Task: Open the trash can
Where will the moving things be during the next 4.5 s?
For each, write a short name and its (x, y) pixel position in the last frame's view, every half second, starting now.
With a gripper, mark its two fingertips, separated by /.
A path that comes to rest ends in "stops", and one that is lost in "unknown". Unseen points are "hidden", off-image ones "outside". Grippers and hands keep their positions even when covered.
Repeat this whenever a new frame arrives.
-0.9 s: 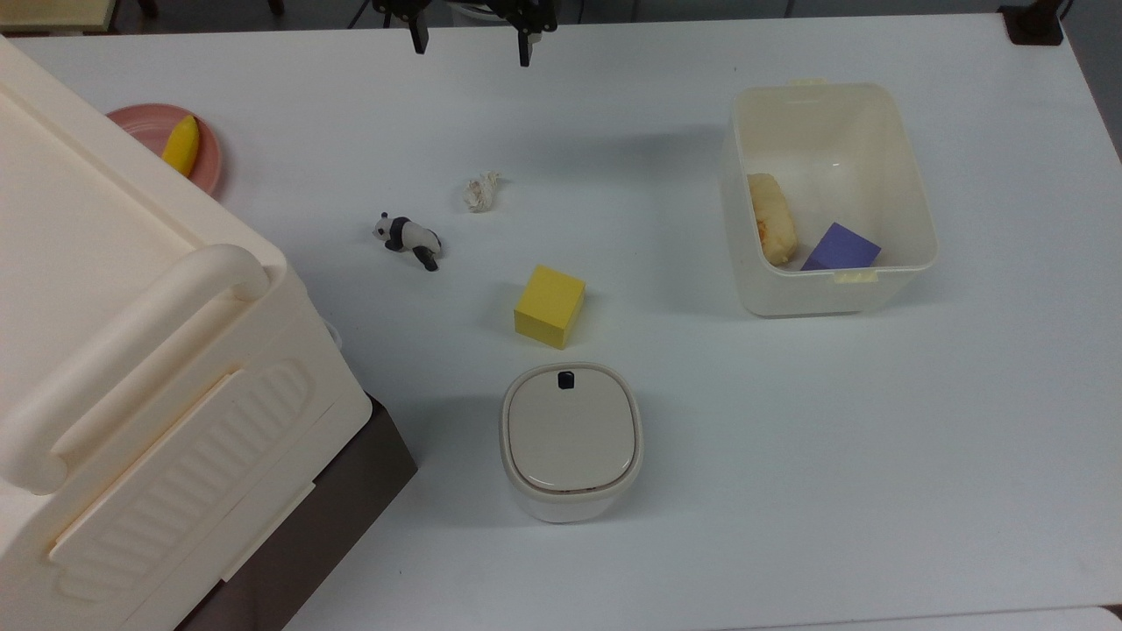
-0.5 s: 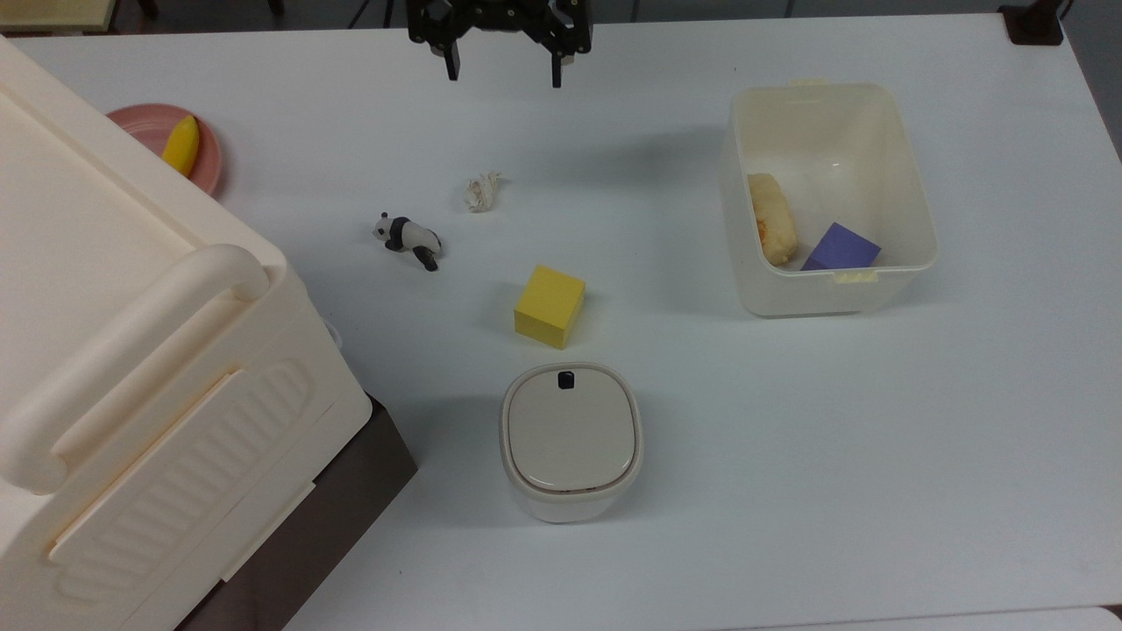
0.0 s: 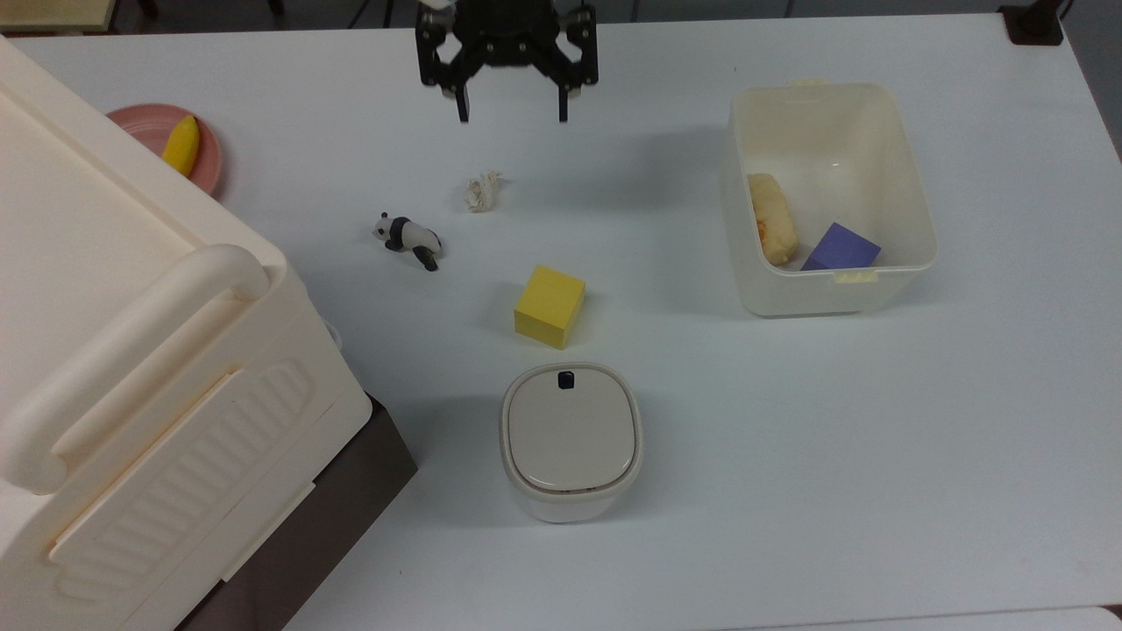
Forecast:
gripper: (469, 116)/(561, 116) (509, 220)/(535, 220) (527, 305)/(528, 305) (558, 363)/(559, 363) (563, 384)/(564, 384) (563, 393)/(564, 393) (571, 367)/(575, 367) (510, 153)/(593, 146) (415, 70)/(513, 71) (410, 75)/(505, 80)

